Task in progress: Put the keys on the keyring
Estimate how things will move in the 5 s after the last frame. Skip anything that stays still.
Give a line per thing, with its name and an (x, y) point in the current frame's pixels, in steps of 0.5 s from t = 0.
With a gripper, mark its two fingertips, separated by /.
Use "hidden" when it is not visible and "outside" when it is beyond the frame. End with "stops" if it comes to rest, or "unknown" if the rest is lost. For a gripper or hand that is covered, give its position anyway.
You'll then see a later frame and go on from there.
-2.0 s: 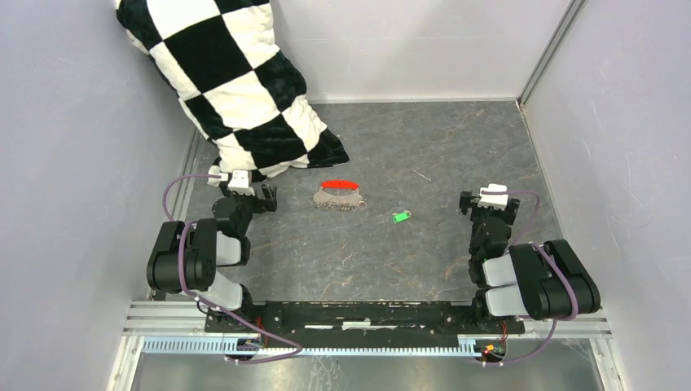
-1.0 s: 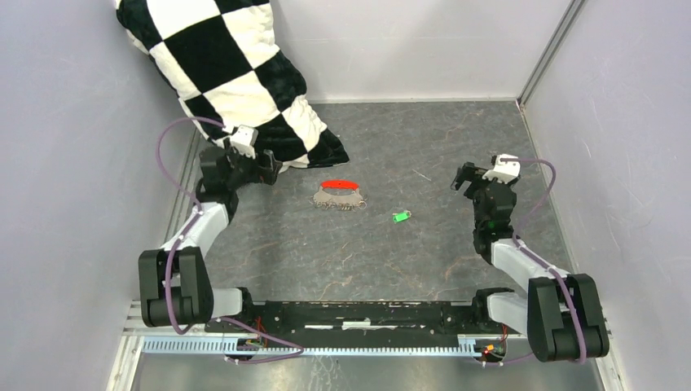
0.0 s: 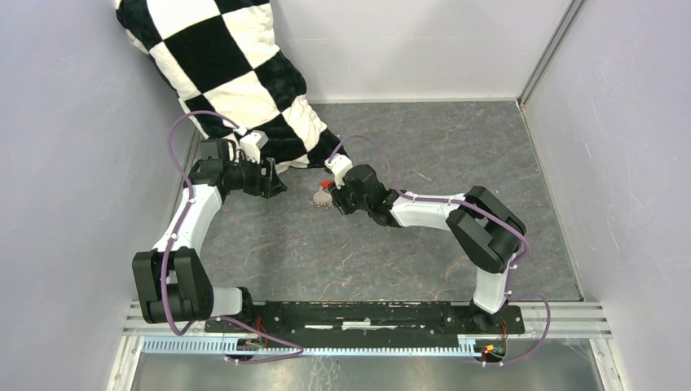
metal keyring holder with red handle: (339, 195) (338, 195) (338, 194) (338, 194) (338, 194) (337, 195) (332, 197) (328, 200) (323, 209) (317, 219) (308, 231)
robot's left gripper: (269, 182)/(286, 188) (270, 182)/(284, 187) (271, 183)/(283, 187) (277, 181)/(286, 187) (277, 182)/(287, 191) (276, 182)/(287, 191) (276, 182)/(287, 191) (276, 182)/(287, 191) (287, 191)/(295, 206) (299, 198)/(301, 213) (301, 213)/(303, 236)
robot's right gripper: (334, 201)/(340, 196) (340, 208)/(344, 204) (341, 207)/(341, 207) (336, 199)/(340, 196) (335, 202)/(339, 199) (338, 203)/(344, 199) (339, 203)/(340, 203) (334, 200)/(334, 200) (326, 203)/(326, 203) (320, 202)/(320, 202) (309, 216)/(309, 216)

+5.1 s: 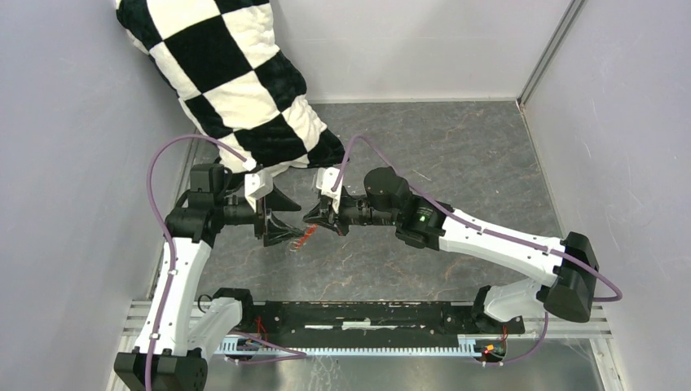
metal keyring holder with red handle: (306, 234) (304, 244) (303, 243) (304, 246) (308, 258) (314, 276) (318, 287) stops
robot's right gripper: (304, 218)/(304, 218) (299, 224)/(299, 224) (302, 222)/(302, 222) (302, 225)/(302, 225) (301, 224)/(301, 224) (295, 224)/(295, 224) (322, 245)/(324, 233) (345, 305)/(346, 287) (331, 305)/(331, 294) (328, 297)/(329, 292) (331, 307)/(332, 294)

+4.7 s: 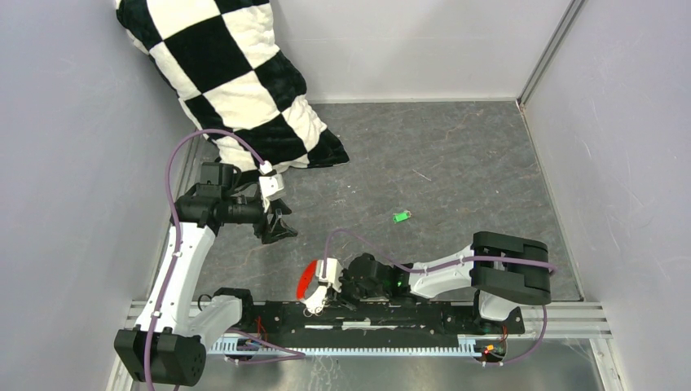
metal keyring holder with red handle: (320, 286) (320, 286) (320, 286) (320, 286) (320, 286) (320, 286) (317, 287) (316, 288) (314, 288) (305, 283) (297, 273)
robot's left gripper: (291, 213)/(297, 232) (291, 213)/(297, 233) (291, 214)/(297, 234) (292, 218)/(297, 237) (296, 230)/(298, 251) (297, 232)/(297, 254) (295, 234)/(296, 256) (295, 234)/(296, 257) (294, 235)/(295, 257) (295, 238)/(294, 262) (298, 243)/(296, 261)
robot's right gripper: (328, 301)/(329, 293) (331, 300)/(332, 287) (333, 305)/(333, 296) (331, 298)/(331, 298) (327, 278)/(327, 278) (331, 302)/(332, 291) (328, 299)/(329, 291) (326, 299)/(327, 290) (325, 296)/(325, 296) (313, 278)/(313, 278) (298, 255)/(298, 255)

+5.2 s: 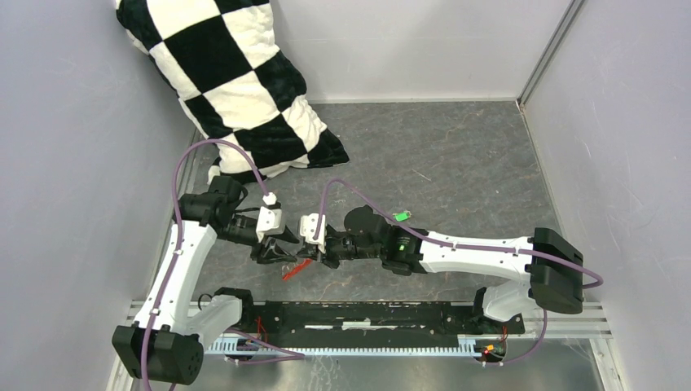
metal keyring holder with red handle: (296, 267) (296, 264) (294, 261) (297, 260) (299, 260) (301, 259) (300, 258) (299, 263) (302, 257) (308, 246) (307, 248)
robot's left gripper: (299, 243)/(297, 259) (299, 251)/(299, 252) (300, 241)/(298, 255) (300, 222)/(298, 244) (299, 235)/(298, 255) (300, 236)/(299, 253) (300, 244)/(300, 247) (301, 247)/(301, 247) (304, 243)/(304, 243) (302, 234)/(302, 234) (302, 232)/(302, 232)
robot's right gripper: (298, 253)/(298, 253) (298, 250)/(298, 250) (295, 248)/(295, 248) (301, 247)/(301, 247) (302, 247)/(302, 247) (302, 248)/(302, 248) (301, 247)/(301, 247) (301, 255)/(301, 245) (315, 237)/(316, 217) (314, 227)/(317, 210) (306, 241)/(310, 219)

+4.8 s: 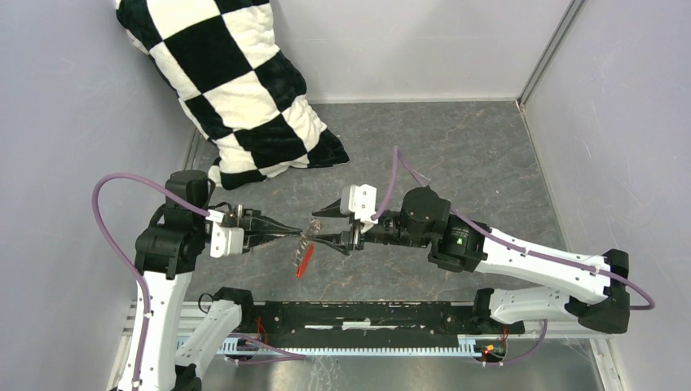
metal keyring holder with red handle: (307, 247) (308, 250) (308, 252) (307, 253) (302, 258) (299, 258) (300, 263) (301, 265) (303, 262) (303, 259) (308, 257)
robot's left gripper: (302, 232)/(302, 232) (302, 232)/(302, 232) (300, 240)/(300, 240) (300, 239)/(300, 239) (300, 239)/(300, 239) (299, 241)/(299, 241) (300, 243)/(300, 243) (300, 238)/(300, 247) (300, 244)/(300, 244) stops
robot's right gripper: (309, 236)/(312, 214) (309, 239)/(313, 218) (320, 242)/(322, 224) (313, 235)/(315, 220) (304, 253)/(305, 233) (301, 249)/(303, 238) (305, 240)/(305, 240) (302, 242)/(302, 242) (301, 243)/(301, 243) (321, 260)/(324, 239) (313, 255)/(317, 236)

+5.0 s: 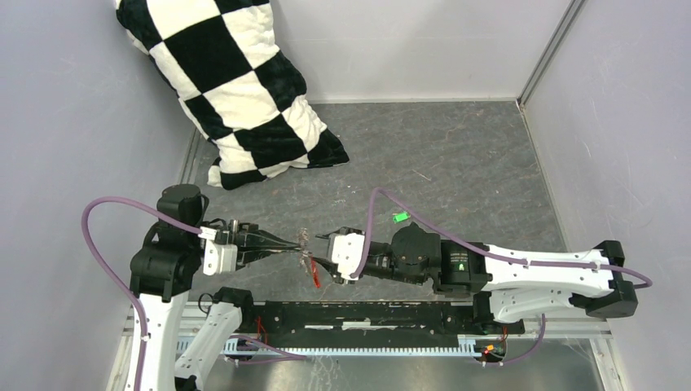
metal keyring holder with red handle: (309, 257) (298, 259) (311, 257) (319, 250) (322, 244) (325, 251) (323, 264) (321, 257) (322, 240) (319, 255) (315, 258)
robot's left gripper: (300, 247)/(300, 247) (299, 246)/(299, 246) (299, 244)/(299, 244) (299, 241)/(297, 252) (297, 218)/(297, 259) (297, 222)/(297, 236) (299, 223)/(299, 239) (303, 208)/(302, 237) (304, 210)/(303, 230) (307, 210)/(304, 225) (308, 216)/(306, 224)
robot's right gripper: (312, 255)/(316, 236) (300, 248)/(303, 235) (300, 236)/(300, 236) (309, 233)/(309, 233) (315, 224)/(315, 224) (315, 232)/(315, 232) (313, 247)/(313, 247) (326, 235)/(326, 235) (331, 225)/(331, 225) (324, 240)/(324, 240) (319, 242)/(319, 242)

